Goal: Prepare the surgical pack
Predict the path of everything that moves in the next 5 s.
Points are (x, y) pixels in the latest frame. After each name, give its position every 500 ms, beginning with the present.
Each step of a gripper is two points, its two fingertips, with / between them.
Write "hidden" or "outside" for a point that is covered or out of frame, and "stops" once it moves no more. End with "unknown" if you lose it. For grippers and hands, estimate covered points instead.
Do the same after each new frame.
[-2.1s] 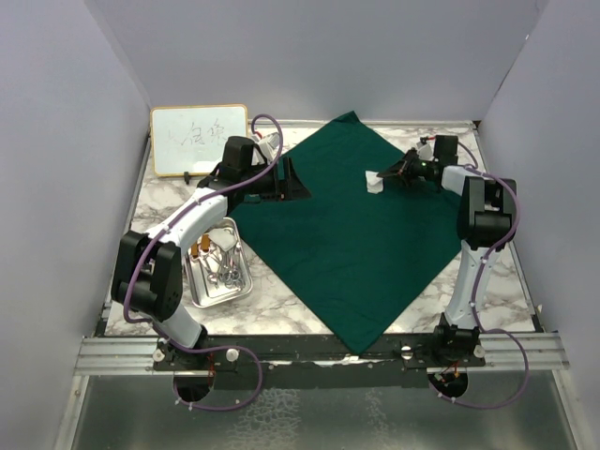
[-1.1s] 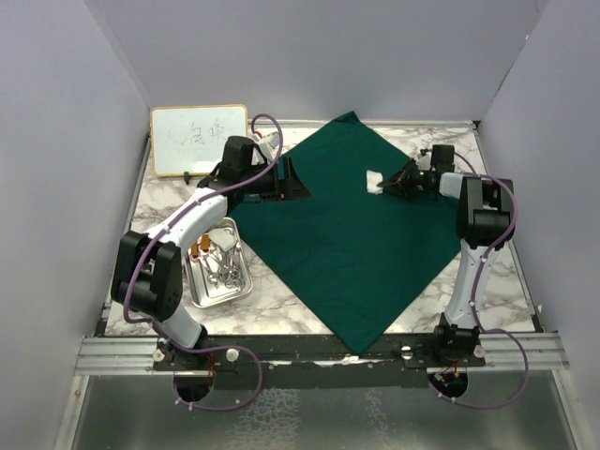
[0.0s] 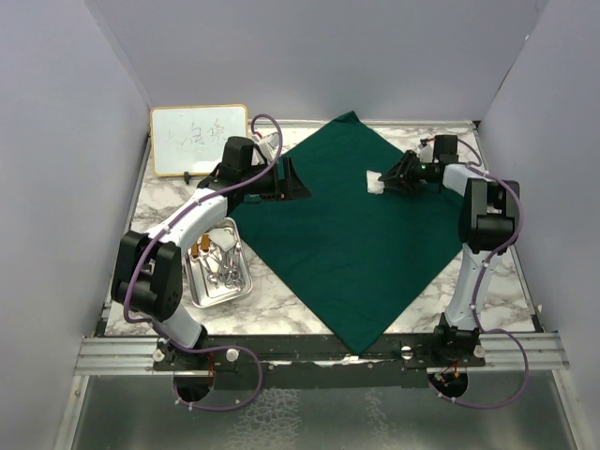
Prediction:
white gauze pad: (375, 182) (375, 182) (375, 182) (375, 182) (375, 182) (374, 181) (373, 181) (374, 175) (365, 172) (332, 178) (313, 182)
robot's left gripper: (295, 196)/(311, 194) (295, 195)/(311, 194) (295, 195)/(311, 193) (295, 194)/(311, 193) (294, 194)/(310, 192) (294, 193)/(310, 192) (294, 193)/(310, 192) (294, 194)/(310, 192) (300, 198)/(312, 189) (310, 191)/(316, 176) (308, 188)/(313, 177)
robot's right gripper: (380, 180)/(385, 186) (384, 181)/(391, 189) (379, 186)/(384, 194) (377, 183)/(383, 193) (375, 180)/(381, 192) (374, 181)/(378, 190) (372, 183)/(374, 188) (375, 181)/(375, 182) (369, 175)/(369, 175) (323, 185)/(323, 186) (314, 186)/(314, 187)

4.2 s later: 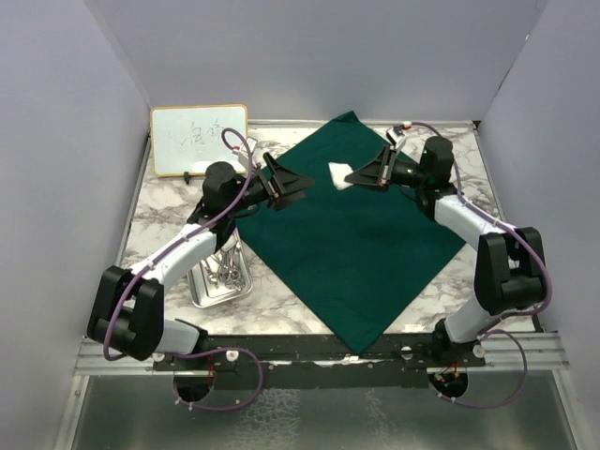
white gauze pad: (341, 175) (323, 180) (310, 183) (310, 183) (309, 184) (309, 185) (306, 189) (260, 217) (231, 236) (225, 240) (226, 239)
robot's left gripper: (305, 192)/(313, 180) (309, 192)/(315, 177) (309, 187)/(312, 178) (308, 185)/(312, 177) (308, 186)/(312, 179) (309, 183)/(311, 181) (310, 184)/(310, 183) (281, 210)/(281, 210) (217, 229)/(217, 228) (223, 230)/(223, 229) (224, 229)/(224, 228)
robot's right gripper: (346, 178)/(347, 179) (316, 188)/(316, 188) (314, 186)/(314, 186) (314, 186)/(314, 187) (313, 187)/(313, 188) (314, 189)/(314, 190) (314, 194)/(315, 196) (341, 177)/(351, 174) (363, 172)/(384, 165) (367, 176)/(389, 168) (366, 178)/(388, 171)

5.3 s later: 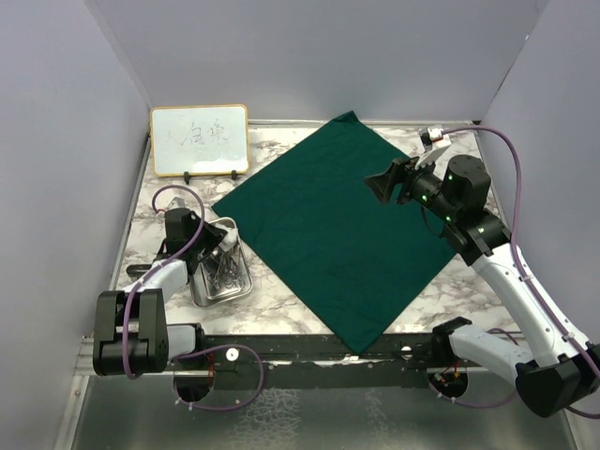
robot's left gripper: (225, 231)/(225, 231) (222, 232)/(223, 232) (222, 234)/(222, 234) (221, 237)/(222, 236) (220, 239)/(222, 236) (217, 241)/(223, 235) (212, 244)/(223, 233) (189, 232)/(209, 215) (171, 191)/(201, 178) (152, 202)/(185, 186) (146, 204)/(179, 187)
robot's right gripper: (366, 178)/(387, 171) (366, 178)/(387, 171) (365, 178)/(386, 171) (365, 178)/(386, 171) (365, 178)/(386, 172) (364, 179)/(385, 172) (362, 180)/(383, 174) (341, 192)/(359, 186) (250, 247)/(267, 240) (237, 251)/(249, 247) (242, 255)/(244, 254)

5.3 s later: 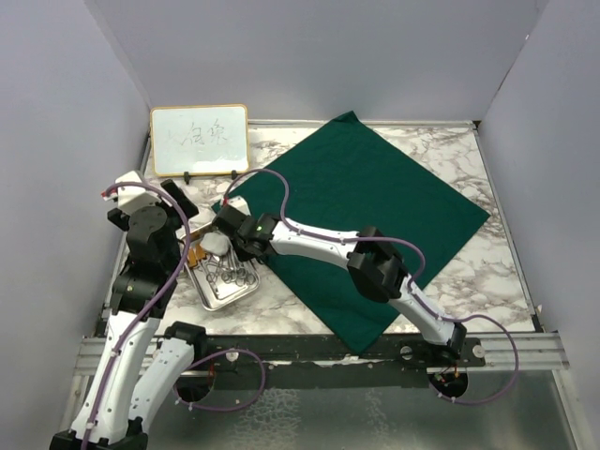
white gauze pad: (215, 244) (241, 223) (307, 225) (343, 234) (355, 242) (358, 241) (358, 237) stops
steel tray with instruments: (219, 265) (249, 241) (320, 230) (338, 222) (348, 227) (350, 227) (352, 223) stops
robot's left gripper: (145, 207)/(178, 189) (140, 201)/(174, 183) (184, 200)/(215, 190) (196, 201)/(227, 193) (205, 205)/(235, 199) (203, 204)/(234, 197) (204, 204)/(234, 198) (204, 205)/(234, 198) (204, 205)/(234, 199) (205, 207)/(235, 201) (227, 211)/(258, 208)
robot's right gripper: (244, 255)/(245, 254) (271, 229)/(273, 228) (326, 210)/(327, 209) (336, 195)/(336, 193) (346, 211)/(346, 210) (350, 209)/(350, 208) (352, 206)/(352, 205) (352, 205)/(352, 204) (351, 204)/(351, 203) (351, 202)/(351, 187) (355, 182)/(370, 153)

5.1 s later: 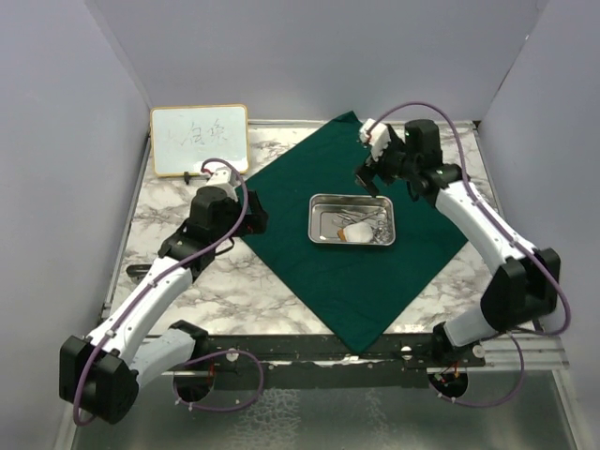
green surgical drape: (351, 225) (351, 225) (351, 225) (351, 225) (351, 225) (351, 225) (351, 225) (351, 220) (351, 209) (352, 200) (352, 197)
robot's left gripper: (239, 217)/(268, 215) (299, 269)/(322, 284) (337, 299)/(335, 325) (346, 314)/(338, 333) (346, 318)/(337, 336) (350, 321)/(340, 338) (349, 323)/(348, 325) (351, 305)/(351, 306) (355, 241)/(356, 242) (344, 197)/(344, 197) (343, 189)/(344, 190)
robot's right gripper: (356, 181)/(375, 153) (357, 170)/(386, 158) (429, 125)/(473, 122) (431, 141)/(475, 138) (431, 146)/(476, 142) (431, 146)/(476, 142) (430, 147)/(474, 144) (429, 148)/(474, 144) (430, 145)/(474, 141) (428, 145)/(472, 141) (423, 145)/(466, 141)

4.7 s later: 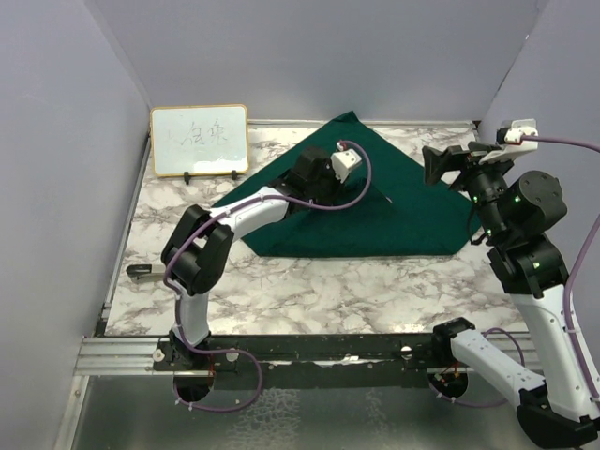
robot's left gripper: (343, 191)/(343, 192) (340, 187)/(341, 188) (339, 185)/(339, 185) (333, 184)/(333, 184) (332, 185)/(333, 186) (330, 186)/(331, 187) (332, 186)/(332, 187) (334, 187)/(335, 187) (324, 178)/(332, 179) (289, 166)/(305, 166) (256, 205)/(277, 206)
robot's right gripper: (427, 145)/(471, 141) (422, 145)/(464, 141) (412, 145)/(454, 141) (395, 150)/(433, 146) (370, 167)/(400, 165) (364, 174)/(384, 175) (354, 177)/(370, 177) (350, 184)/(363, 185) (347, 183)/(357, 184) (335, 182)/(343, 182) (330, 190)/(336, 190)

